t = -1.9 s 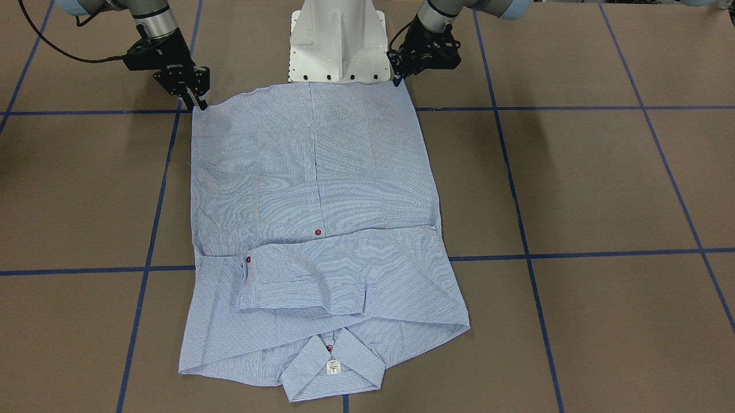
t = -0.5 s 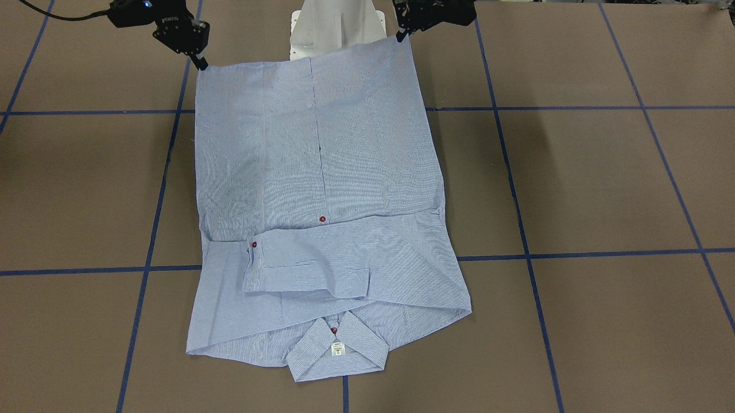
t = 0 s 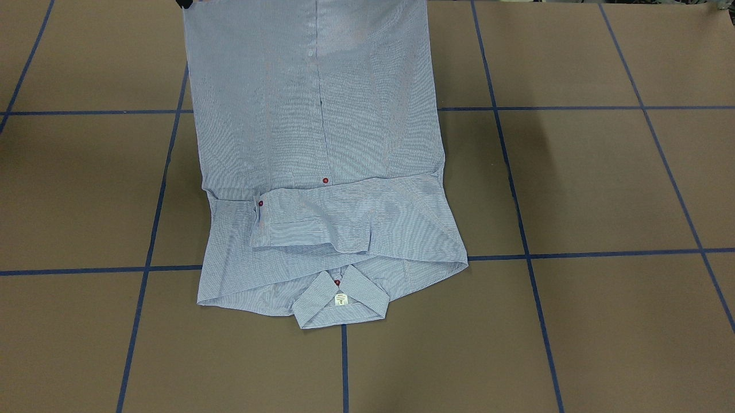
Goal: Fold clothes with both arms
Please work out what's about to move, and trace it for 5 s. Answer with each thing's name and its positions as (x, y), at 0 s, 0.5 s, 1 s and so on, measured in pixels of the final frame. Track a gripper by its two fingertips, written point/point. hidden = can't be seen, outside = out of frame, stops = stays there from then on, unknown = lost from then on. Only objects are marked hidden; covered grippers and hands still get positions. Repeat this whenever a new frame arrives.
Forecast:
light blue striped shirt: (325, 156) (326, 185) (328, 213) (330, 230) (330, 237) stops
robot's left gripper: outside (410, 67)/(409, 67) (437, 125)/(437, 125) (455, 166)/(454, 166) (448, 232)/(447, 232) (454, 255)/(453, 255) (457, 256)/(449, 256) (477, 233)/(438, 229) (474, 202)/(439, 194) (456, 179)/(425, 171) (442, 174)/(420, 168)
robot's right gripper: (190, 9)/(190, 9) (197, 78)/(197, 78) (200, 146)/(200, 146) (185, 190)/(184, 190) (192, 242)/(192, 242) (194, 270)/(194, 270) (195, 274)/(185, 272) (208, 268)/(171, 262) (207, 257)/(161, 252) stops

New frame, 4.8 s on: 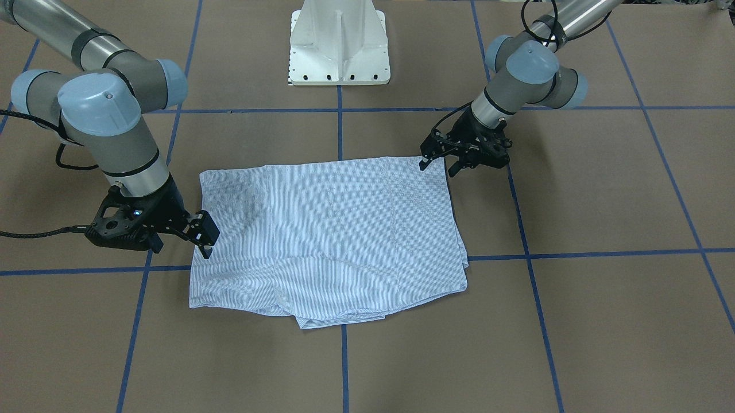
light blue striped shirt: (330, 237) (330, 237) (330, 237) (335, 235) (356, 242) (374, 252) (385, 265) (397, 279) (401, 285) stops
robot's left gripper: (449, 176)/(420, 168) (436, 170)/(419, 166) (436, 168)/(419, 164) (437, 163)/(437, 163) (469, 176)/(469, 175) (505, 257)/(504, 257) (518, 342)/(517, 342) (541, 325)/(513, 319) (535, 271)/(492, 263) (492, 219)/(453, 212) (487, 213)/(449, 205)
robot's right gripper: (208, 255)/(163, 250) (211, 253)/(165, 248) (213, 251)/(168, 247) (215, 249)/(170, 245) (218, 248)/(173, 244) (221, 246)/(176, 242) (226, 241)/(181, 238) (244, 233)/(201, 229) (276, 217)/(239, 208) (296, 204)/(266, 193) (303, 195)/(280, 184)

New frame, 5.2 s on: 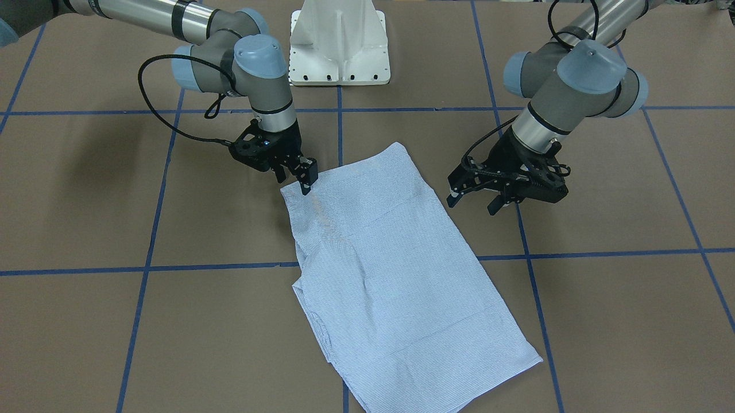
light blue striped shirt: (401, 285) (401, 285) (401, 285) (401, 285) (393, 274) (385, 264) (378, 256) stops
robot's left gripper: (487, 213)/(449, 205) (487, 213)/(449, 206) (487, 213)/(449, 206) (487, 213)/(449, 205) (487, 213)/(449, 205) (485, 212)/(448, 204) (483, 210)/(446, 202) (464, 195)/(427, 185) (437, 151)/(403, 143) (429, 129)/(400, 129) (423, 126)/(397, 130)
robot's right gripper: (305, 193)/(283, 182) (312, 199)/(293, 191) (312, 201)/(294, 193) (310, 199)/(297, 194) (304, 196)/(303, 196) (300, 181)/(299, 180) (310, 138)/(309, 137) (310, 140)/(292, 136) (292, 151)/(252, 146) (277, 158)/(238, 156) (275, 161)/(235, 159)

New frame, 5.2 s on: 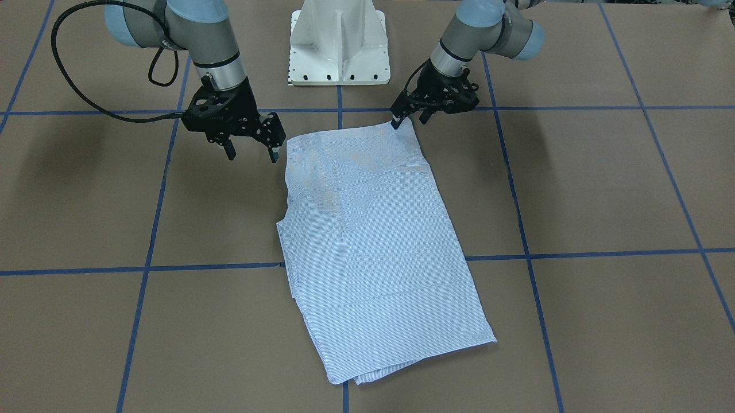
robot's left gripper: (420, 124)/(394, 128) (409, 123)/(390, 126) (405, 124)/(389, 126) (404, 127)/(393, 129) (398, 128)/(397, 128) (394, 122)/(394, 122) stops
robot's right gripper: (274, 161)/(235, 159) (275, 161)/(236, 159) (275, 161)/(236, 159) (275, 161)/(236, 159) (277, 163)/(238, 160) (293, 151)/(260, 142) (305, 154)/(279, 141) (311, 157)/(288, 144) stops

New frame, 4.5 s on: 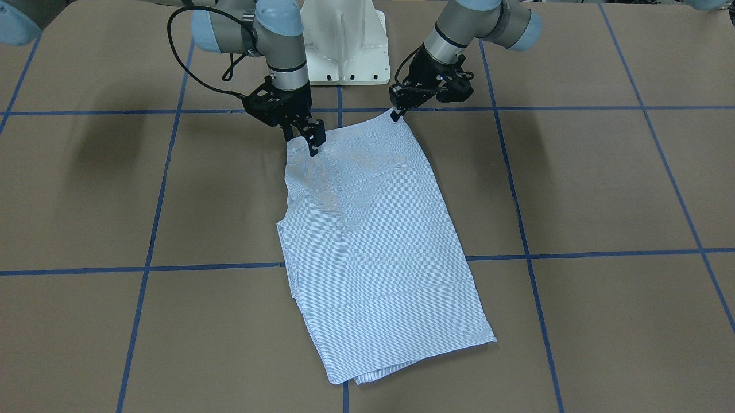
light blue striped shirt: (376, 252) (376, 252) (376, 252) (376, 252) (376, 251) (369, 228) (364, 209) (364, 205) (364, 200) (368, 211) (370, 217)
robot's left gripper: (394, 120)/(393, 120) (394, 120)/(393, 120) (394, 120)/(393, 120) (394, 121)/(393, 121) (393, 120)/(393, 120) (386, 102)/(386, 102) (378, 55)/(377, 55) (385, 60)/(384, 60) (406, 131)/(405, 132) (434, 183)/(433, 183) (430, 215)/(429, 215)
robot's right gripper: (313, 155)/(290, 141) (314, 154)/(292, 141) (314, 153)/(295, 141) (315, 151)/(302, 144) (310, 148)/(309, 148) (302, 128)/(302, 128) (291, 67)/(290, 67) (290, 73)/(290, 73) (311, 131)/(310, 131) (322, 178)/(322, 178) (331, 217)/(331, 217)

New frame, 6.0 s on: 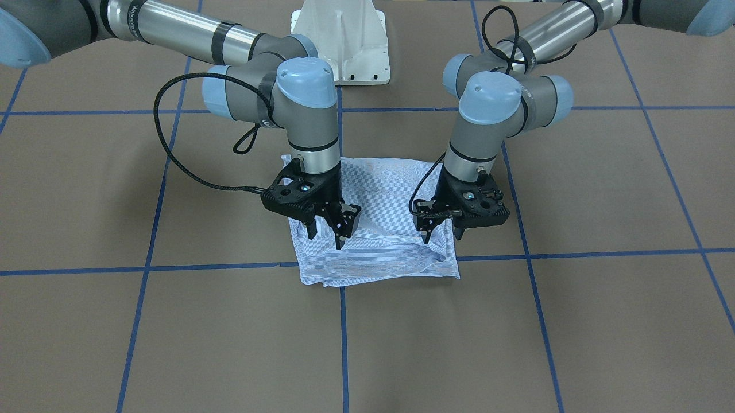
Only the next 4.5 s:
robot's left gripper: (452, 239)/(427, 241) (487, 222)/(443, 216) (559, 208)/(513, 196) (697, 194)/(645, 179) outside/(733, 146) outside outside outside outside outside
robot's right gripper: (338, 246)/(315, 238) (354, 236)/(314, 223) (324, 218)/(279, 209) (183, 200)/(127, 198) (5, 179)/outside outside outside outside outside outside

